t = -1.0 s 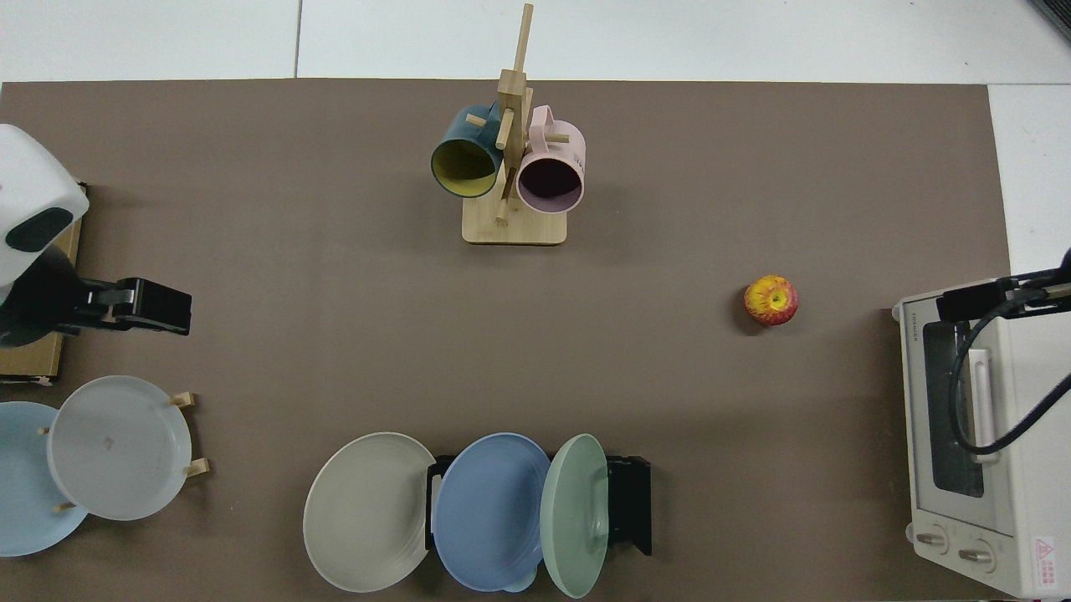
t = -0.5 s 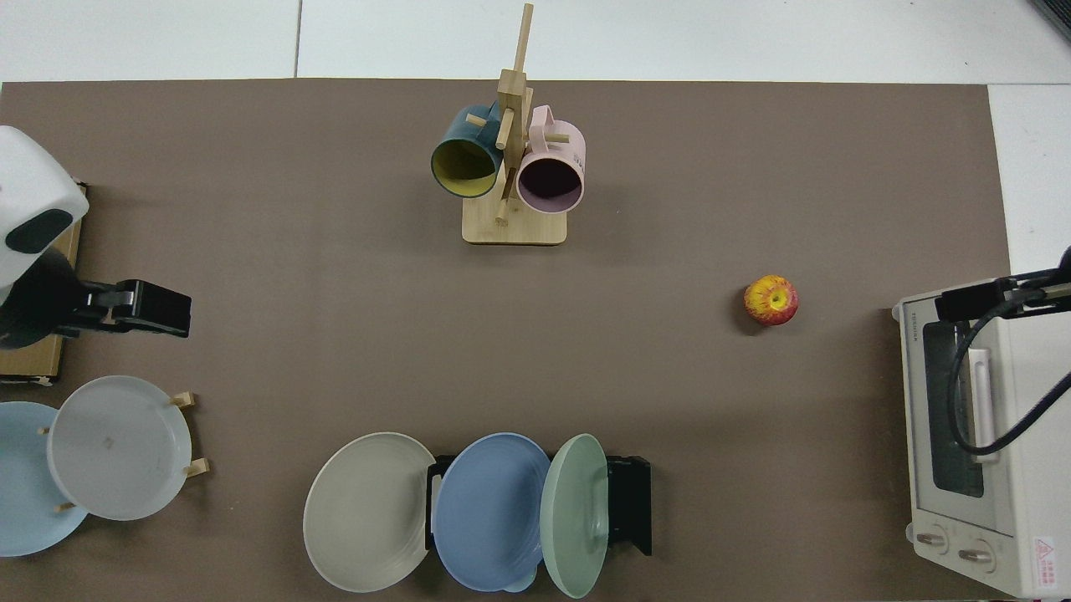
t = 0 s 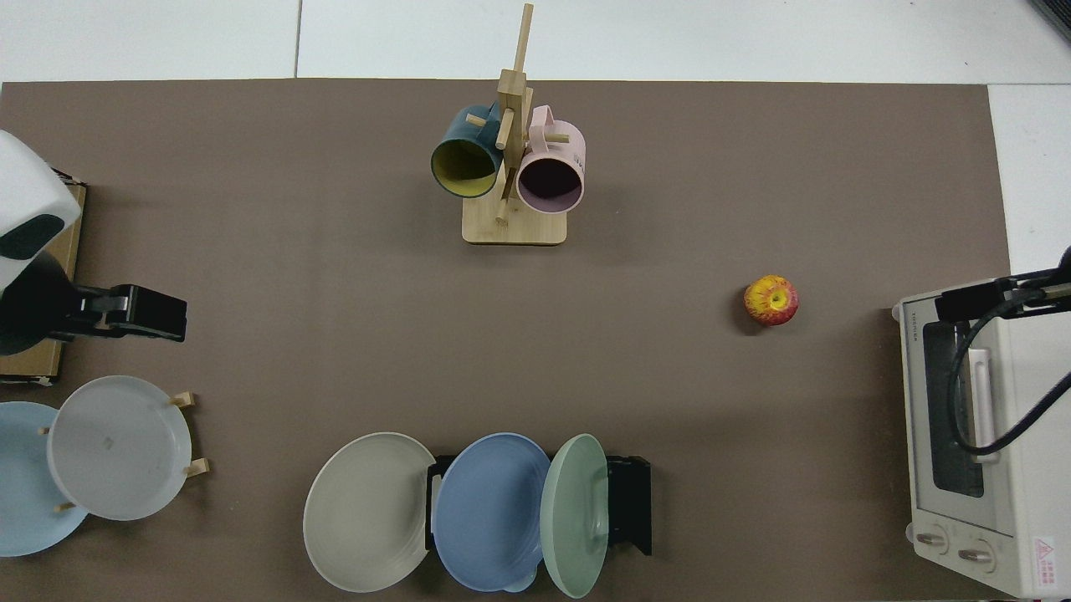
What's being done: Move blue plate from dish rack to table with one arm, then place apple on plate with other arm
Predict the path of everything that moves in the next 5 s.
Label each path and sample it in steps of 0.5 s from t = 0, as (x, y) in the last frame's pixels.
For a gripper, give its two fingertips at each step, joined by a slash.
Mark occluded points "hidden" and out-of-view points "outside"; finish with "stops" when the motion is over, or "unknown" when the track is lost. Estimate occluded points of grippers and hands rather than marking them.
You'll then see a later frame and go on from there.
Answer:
blue plate: (492, 512) (492, 512) (492, 512) (492, 512) (492, 512) (492, 512) (493, 511) (489, 504) (438, 457) (421, 355) (482, 302)
robot's left gripper: (179, 331)/(74, 332) (187, 360)/(83, 360) (313, 412)/(221, 409) (424, 484)/(348, 477) (460, 498)/(393, 483) (485, 511)/(422, 494) (489, 517)/(445, 507) (476, 513)/(465, 510) (406, 459)/(394, 458) (382, 364)/(372, 365) (453, 312)/(445, 314)
robot's right gripper: (1040, 297)/(950, 310) (1040, 297)/(950, 310) (1040, 297)/(950, 310) (1040, 297)/(950, 310) (1041, 297)/(951, 310) (1042, 297)/(952, 309) (1043, 297)/(953, 309) (1066, 300)/(975, 309) (1046, 290)/(957, 300) (938, 273)/(865, 285) (822, 279)/(764, 291)

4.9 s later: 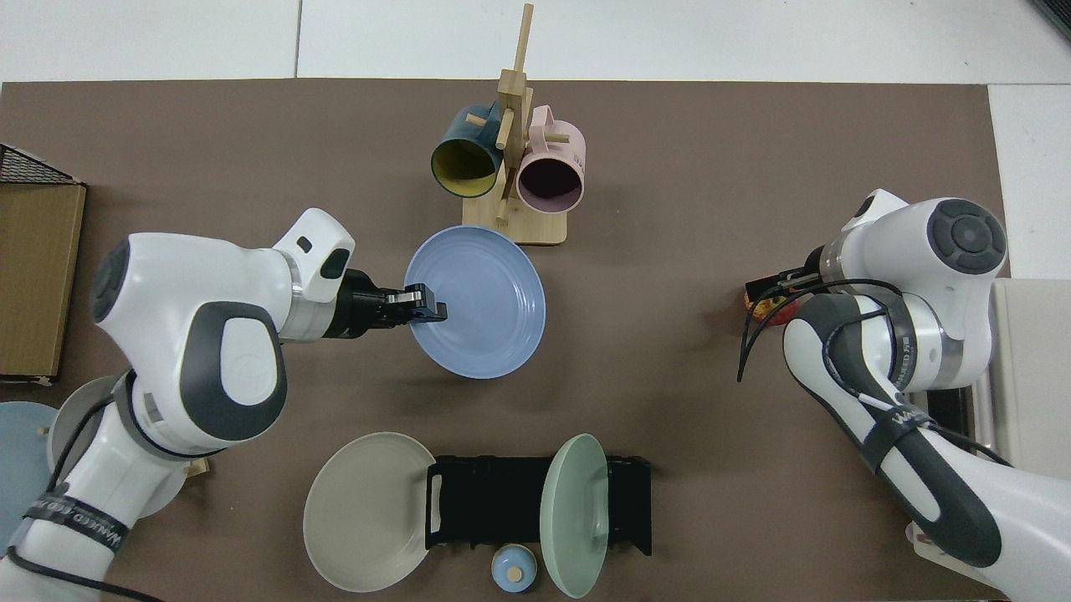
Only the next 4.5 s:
blue plate: (475, 301) (527, 311) (557, 316) stops
red-yellow apple: (771, 299) (771, 299) (771, 299) (773, 296) (715, 289) (619, 310) (564, 329) stops
robot's left gripper: (441, 312)/(433, 314) (498, 319)/(490, 321) (525, 316)/(487, 324) (498, 304)/(439, 308) (389, 291)/(307, 287) (287, 311)/(189, 311) (264, 321)/(166, 321) (261, 321)/(162, 321) (250, 319)/(150, 321) (249, 319)/(148, 321)
robot's right gripper: (826, 277)/(768, 290) (824, 269)/(766, 281) (815, 279)/(758, 291) (799, 291)/(751, 304) (770, 270)/(727, 279) (613, 321)/(566, 323) (587, 332)/(542, 331) (584, 326)/(540, 325) (601, 312)/(542, 309) (752, 246)/(683, 249)

